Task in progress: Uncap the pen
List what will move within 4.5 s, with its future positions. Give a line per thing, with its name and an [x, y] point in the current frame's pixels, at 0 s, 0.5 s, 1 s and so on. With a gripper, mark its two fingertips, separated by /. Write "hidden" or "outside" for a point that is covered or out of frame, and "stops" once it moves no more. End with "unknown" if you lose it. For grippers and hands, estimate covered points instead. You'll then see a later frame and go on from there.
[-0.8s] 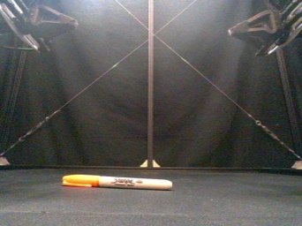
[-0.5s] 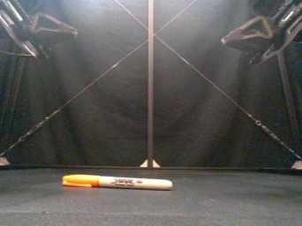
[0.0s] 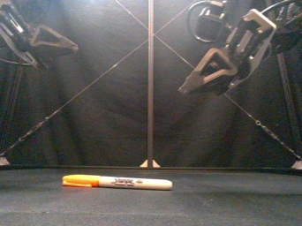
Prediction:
white and orange marker body: [125, 183] [125, 183] [123, 183] [119, 183] [117, 138] [118, 97] [116, 89] [118, 86] [126, 85] [137, 87]
orange marker cap: [81, 181] [81, 181] [79, 181] [72, 182] [79, 134] [90, 89] [90, 80] [93, 78] [90, 75] [84, 72]
robot's left gripper: [69, 43]/[69, 43] [68, 45]/[68, 45] [67, 48]/[66, 48] [67, 49]/[67, 48] [84, 66]/[75, 49] [86, 75]/[79, 56] [91, 81]/[88, 60] [91, 79]/[89, 67] [86, 72]/[85, 65] [78, 70]/[77, 63]
robot's right gripper: [183, 78]/[183, 78] [160, 121]/[158, 134] [144, 152]/[144, 161] [145, 170]/[145, 173] [132, 120]/[133, 123] [130, 88]/[131, 92] [129, 82]/[130, 85] [131, 79]/[132, 83] [141, 77]/[141, 81] [154, 79]/[154, 82]

